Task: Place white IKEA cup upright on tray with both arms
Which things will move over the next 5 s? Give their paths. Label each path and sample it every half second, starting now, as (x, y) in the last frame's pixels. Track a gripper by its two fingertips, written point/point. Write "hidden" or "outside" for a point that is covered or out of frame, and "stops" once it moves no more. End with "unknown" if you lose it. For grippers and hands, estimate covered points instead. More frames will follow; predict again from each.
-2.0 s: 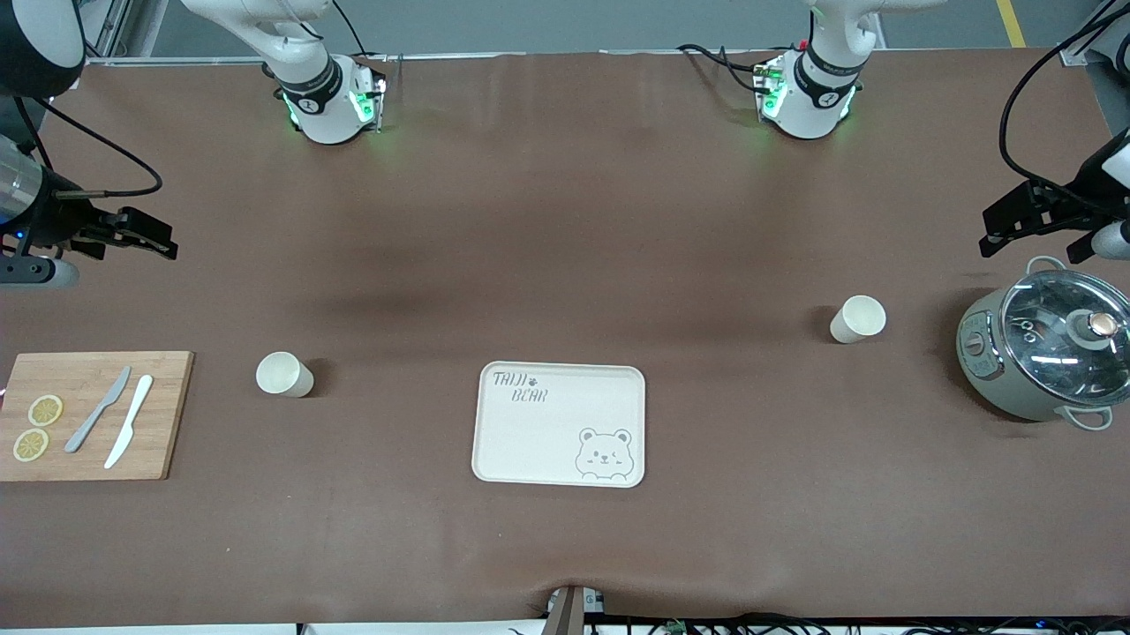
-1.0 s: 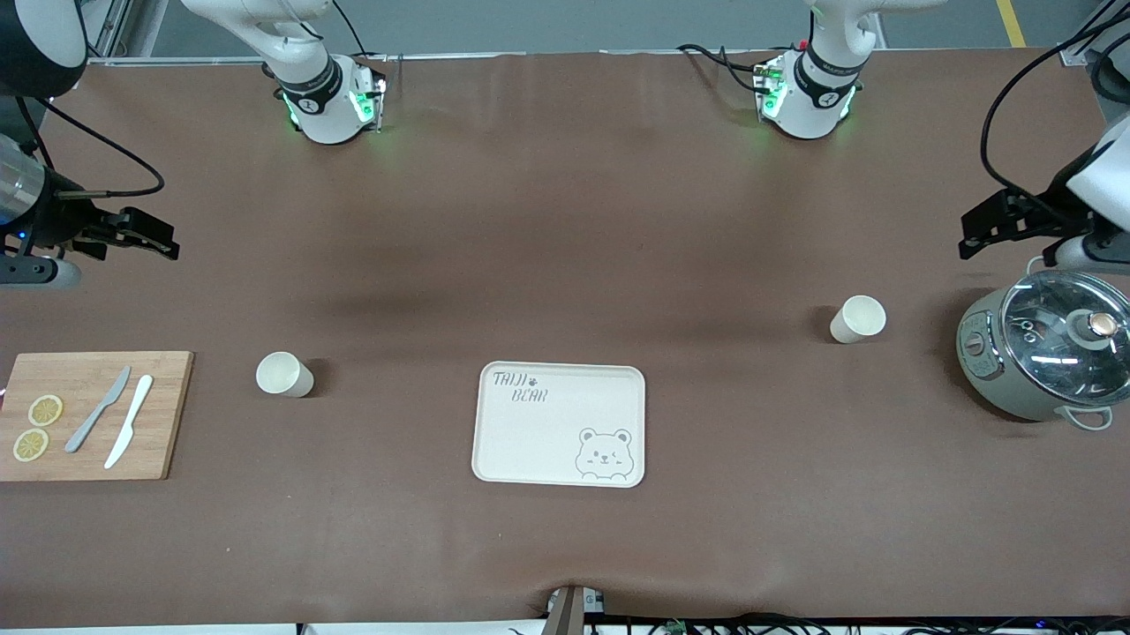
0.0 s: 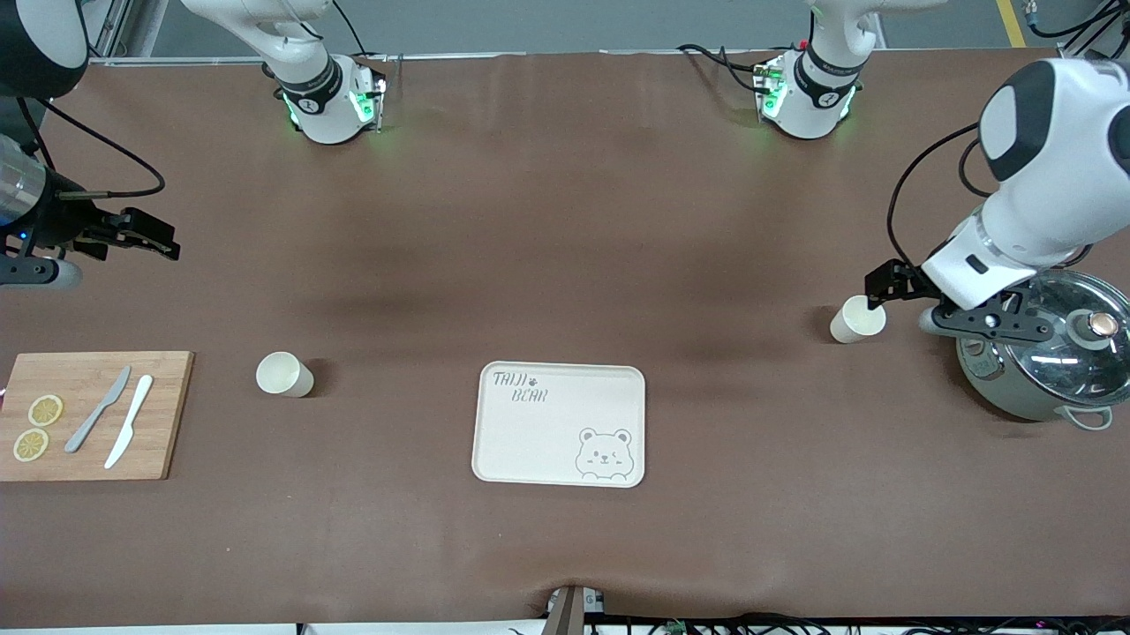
robot's left gripper: (872, 305)/(936, 314) (851, 313)/(910, 321) (836, 313)/(890, 320) (835, 313)/(887, 318) (827, 308)/(877, 314) (823, 308)/(872, 313) (814, 315)/(862, 320) (810, 314)/(856, 319) (808, 315)/(853, 320) (818, 319)/(839, 322) (829, 322)/(831, 322)

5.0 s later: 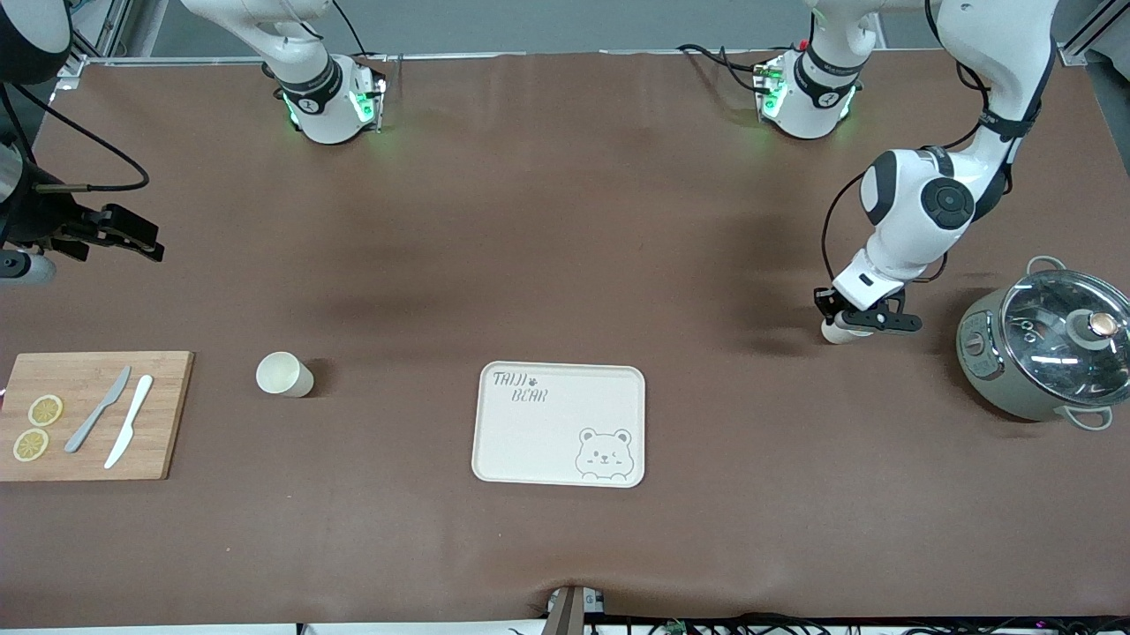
white cup: (847, 323) (849, 328) hidden hidden hidden hidden (715, 356) (690, 371) (658, 379) (634, 381) (622, 382)
robot's left gripper: (829, 322)/(831, 322) (832, 327)/(834, 327) (831, 324)/(833, 324) (810, 321)/(812, 321) (759, 319)/(761, 319) (728, 343)/(731, 343) (693, 362)/(696, 362) (667, 377)/(669, 377) (629, 387)/(631, 387) (607, 387)/(609, 387) (597, 386)/(599, 386)

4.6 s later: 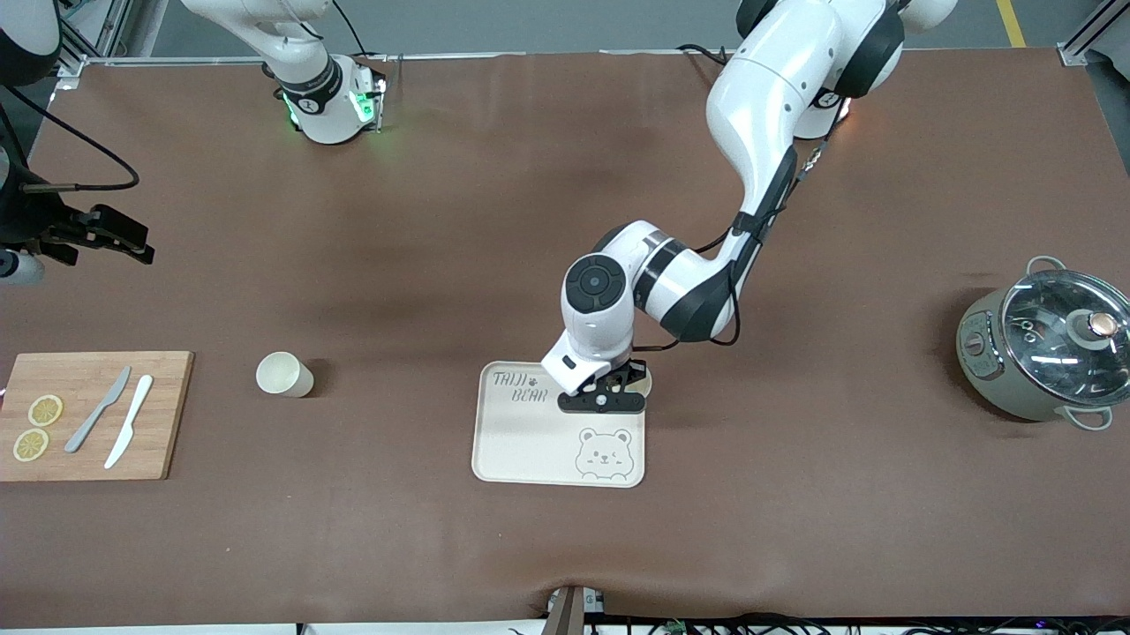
robot's left gripper: (605, 387)/(607, 387) (595, 386)/(597, 386) (592, 390)/(594, 390) (591, 389)/(593, 389) (590, 389)/(592, 389) (588, 391)/(600, 391) (581, 391)/(602, 391) (581, 391)/(601, 391) (577, 392)/(606, 392) (569, 389)/(618, 388) (572, 384)/(622, 383)
robot's right gripper: (80, 259)/(149, 257) (80, 260)/(150, 258) (84, 281)/(153, 280) (122, 363)/(184, 361) (147, 385)/(204, 382) (169, 383)/(223, 380) (190, 385)/(242, 382) (205, 387)/(255, 383) (214, 384)/(263, 381) (219, 380)/(267, 375) (224, 381)/(272, 376)

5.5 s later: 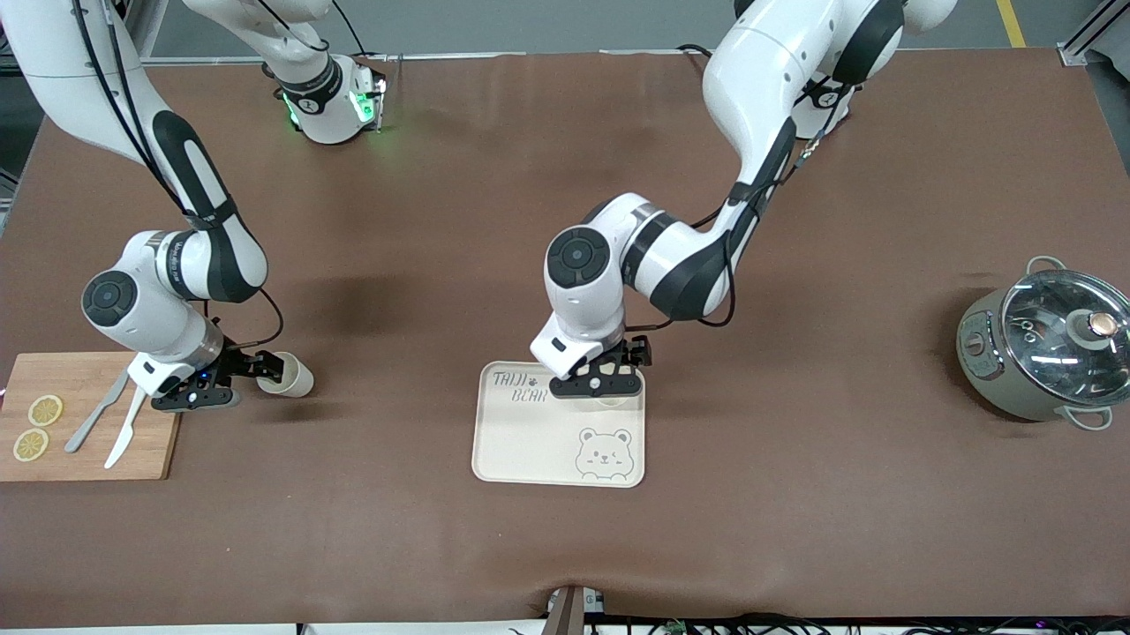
white cup: (284, 374) (284, 374) (279, 377) (275, 379) (269, 375) (251, 355) (271, 333) (368, 330) (430, 349) (479, 376) (498, 398)
robot's left gripper: (576, 371)/(629, 369) (597, 346)/(657, 343) (701, 342)/(771, 345) (837, 359)/(915, 371) (964, 374)/(1041, 383) (1007, 374)/(1085, 381) (1003, 374)/(1080, 379) (987, 343)/(1064, 347) (978, 299)/(1056, 304) (973, 254)/(1052, 260) (959, 237)/(1037, 244)
robot's right gripper: (230, 383)/(277, 378) (238, 383)/(274, 380) (255, 383)/(262, 382) (258, 383)/(261, 383) (257, 381)/(259, 380) (223, 356)/(225, 355) (247, 337)/(249, 337) (349, 325)/(351, 326) (446, 344)/(448, 345) (485, 374)/(487, 375) (487, 393)/(489, 394)

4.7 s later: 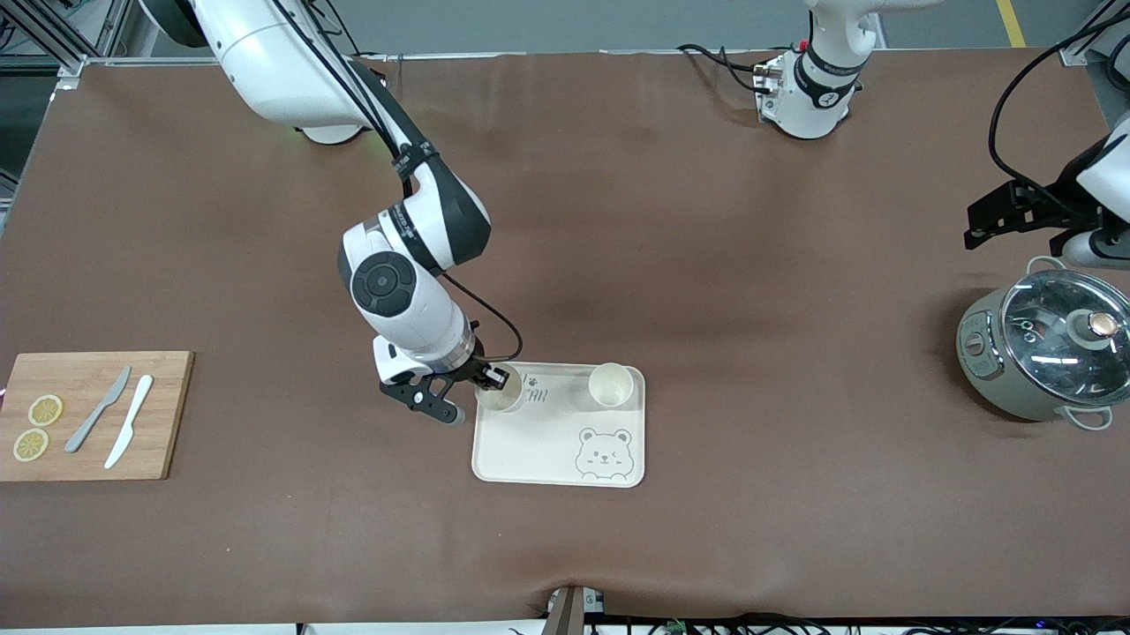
white cup: (500, 388) (496, 406) (499, 410) stops
robot's left gripper: (969, 243)/(1047, 250) (951, 236)/(1029, 244) (947, 235)/(1024, 243) (948, 230)/(1026, 238) (950, 226)/(1028, 234) (950, 227)/(1028, 235) (956, 232)/(1034, 239) stops
robot's right gripper: (485, 383)/(487, 384) (482, 400)/(484, 401) (485, 407)/(487, 408) (490, 409)/(492, 410) (488, 409)/(495, 412) (469, 403)/(507, 418) (461, 399)/(505, 416) (414, 356)/(467, 374) (210, 335)/(273, 338) (89, 270)/(159, 276) (104, 279)/(171, 284)

